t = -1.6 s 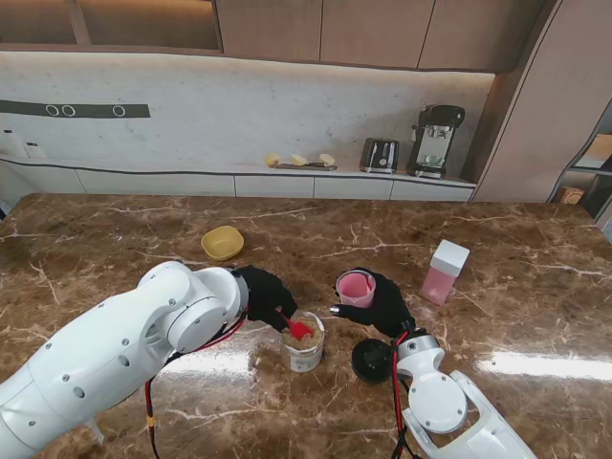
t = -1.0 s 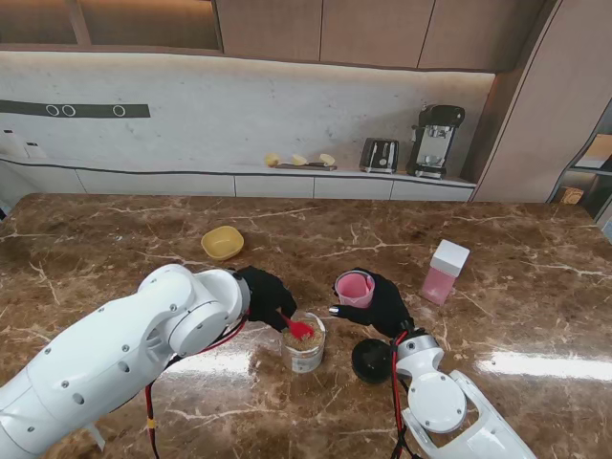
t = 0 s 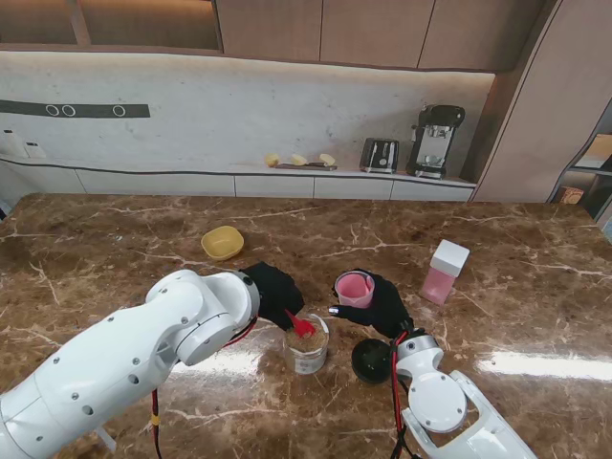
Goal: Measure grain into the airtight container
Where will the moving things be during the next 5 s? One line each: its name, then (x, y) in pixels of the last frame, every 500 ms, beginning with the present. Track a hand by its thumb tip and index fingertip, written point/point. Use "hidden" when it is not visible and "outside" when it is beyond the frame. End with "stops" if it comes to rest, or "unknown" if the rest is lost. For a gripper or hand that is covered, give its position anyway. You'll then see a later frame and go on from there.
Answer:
red plastic scoop: (293, 317) (293, 321) (293, 325) (292, 330) (290, 332) (287, 330) (282, 327) (283, 320) (287, 309) (293, 290) (304, 277)
clear jar of grain: (307, 344) (307, 344) (307, 344) (305, 346) (303, 347) (300, 347) (296, 348) stops
left black-gloved robot hand: (290, 330)/(300, 308) (291, 335)/(302, 313) (291, 340)/(304, 318) (292, 345)/(302, 325) (293, 346)/(298, 327) (290, 343)/(293, 325) (286, 339)/(286, 322) (287, 330)/(286, 314) (292, 320)/(287, 304) (297, 300)/(292, 285) (308, 287)/(303, 272)

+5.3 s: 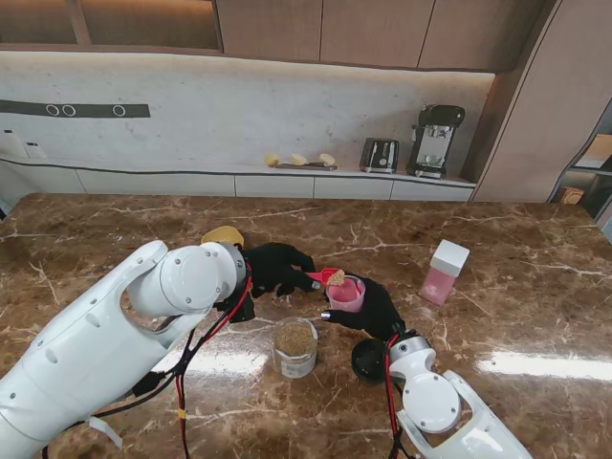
red plastic scoop: (314, 276) (320, 275) (326, 277) (330, 283) (331, 285) (330, 282) (330, 277) (331, 273) (331, 275) (324, 273) (308, 262)
pink measuring cup: (345, 296) (345, 296) (345, 296) (346, 296) (347, 296) (348, 296) (348, 295) (350, 295) (352, 294) (354, 293) (357, 292)
left black-gloved robot hand: (318, 285)/(313, 270) (321, 286)/(318, 267) (320, 283)/(329, 265) (324, 292)/(334, 271) (326, 295)/(333, 273) (324, 290)/(331, 271) (322, 284)/(329, 267) (323, 280)/(327, 264) (320, 281)/(322, 267) (312, 279)/(313, 265) (299, 270)/(298, 256)
right black-gloved robot hand: (321, 316)/(331, 283) (321, 315)/(331, 283) (321, 315)/(331, 283) (322, 315)/(332, 282) (322, 314)/(333, 281) (323, 314)/(333, 281) (324, 313)/(334, 281) (326, 312)/(335, 280) (327, 311)/(337, 280) (329, 310)/(339, 279) (332, 309)/(342, 278)

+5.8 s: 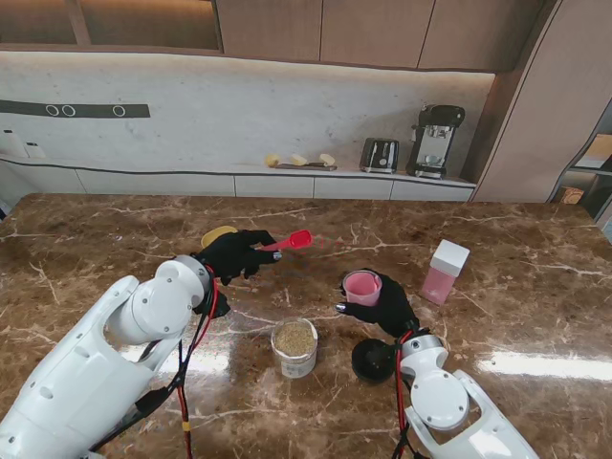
red plastic scoop: (281, 245) (244, 240) (212, 237) (201, 241) (197, 242) (199, 242) (202, 243) (205, 247) stops
left black-gloved robot hand: (279, 255)/(274, 242) (245, 249)/(240, 236) (215, 244)/(209, 232) (206, 248)/(200, 236) (203, 249)/(198, 237) (206, 248)/(201, 238) (211, 239)/(205, 234) (211, 229)/(207, 225) (212, 214)/(206, 205) (227, 225)/(222, 213) (241, 258)/(237, 244)
right black-gloved robot hand: (337, 307)/(346, 276) (338, 307)/(348, 277) (339, 307)/(349, 277) (339, 307)/(350, 277) (339, 307)/(350, 277) (339, 308)/(350, 277) (339, 308)/(350, 277) (339, 308)/(350, 277) (339, 308)/(349, 277) (338, 305)/(350, 276) (344, 299)/(358, 270)

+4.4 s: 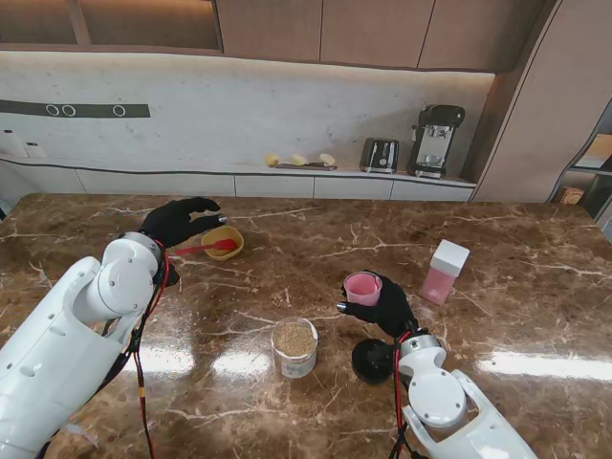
pink measuring cup: (362, 292) (367, 285) (368, 289) (369, 292) (370, 296) (372, 298) stops
left black-gloved robot hand: (225, 219)/(219, 208) (241, 256)/(237, 243) (241, 266)/(238, 252) (240, 275)/(238, 261) (240, 284)/(239, 270) (242, 285)/(241, 270) (243, 285)/(243, 271) (246, 286)/(245, 271) (251, 284)/(250, 271) (253, 284)/(256, 269) (251, 287)/(258, 269)
right black-gloved robot hand: (338, 306)/(348, 277) (343, 299)/(358, 270) (346, 298)/(361, 270) (348, 296)/(364, 270) (350, 295)/(367, 270) (356, 300)/(373, 274) (362, 307)/(382, 279) (371, 312)/(392, 284) (381, 305)/(403, 272) (395, 287)/(418, 247) (416, 273)/(435, 226)

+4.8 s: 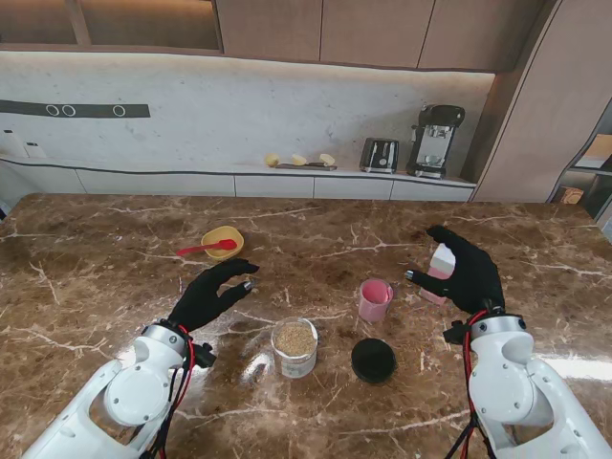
pink square airtight container: (440, 281) (440, 281) (440, 282) (439, 284) (437, 278) (420, 263) (366, 257) (313, 279) (297, 287) (291, 285) (286, 285)
white square lid: (449, 258) (449, 258) (449, 259) (448, 261) (449, 254) (437, 239) (390, 232) (336, 255) (313, 262) (303, 262) (295, 264)
left black-gloved robot hand: (251, 285)/(258, 268) (250, 290)/(258, 270) (249, 290)/(258, 271) (248, 292)/(256, 274) (250, 292)/(255, 272) (256, 292)/(259, 264) (270, 292)/(274, 246) (282, 295)/(288, 240) (291, 308)/(290, 255) (298, 304)/(287, 260) (299, 306)/(286, 265)
right black-gloved robot hand: (405, 274)/(427, 230) (428, 272)/(444, 220) (432, 276)/(441, 229) (437, 283)/(431, 245) (436, 278)/(431, 241) (420, 265)/(418, 226) (373, 264)/(367, 219) (326, 291)/(311, 241) (307, 298)/(287, 248) (299, 295)/(277, 250) (291, 294)/(269, 253)

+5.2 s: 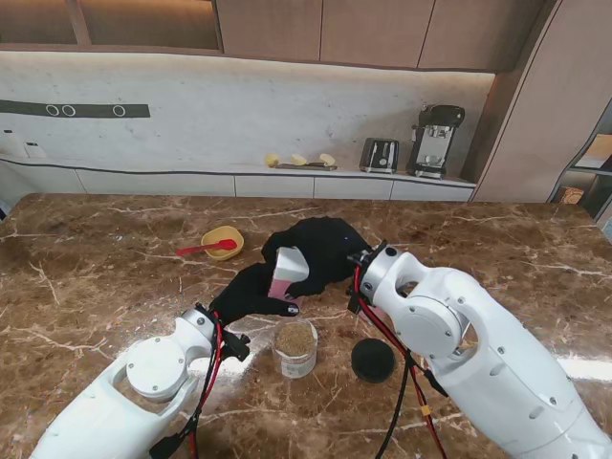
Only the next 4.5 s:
white square lid: (292, 265) (297, 258) (304, 261) (296, 265) (300, 263) stops
right black-gloved robot hand: (287, 295)/(266, 254) (288, 288)/(266, 240) (300, 284)/(282, 235) (313, 278)/(268, 238) (295, 274)/(291, 224) (295, 267)/(291, 216) (294, 266)/(288, 217) (294, 284)/(273, 240) (300, 285)/(266, 234) (279, 271)/(283, 233)

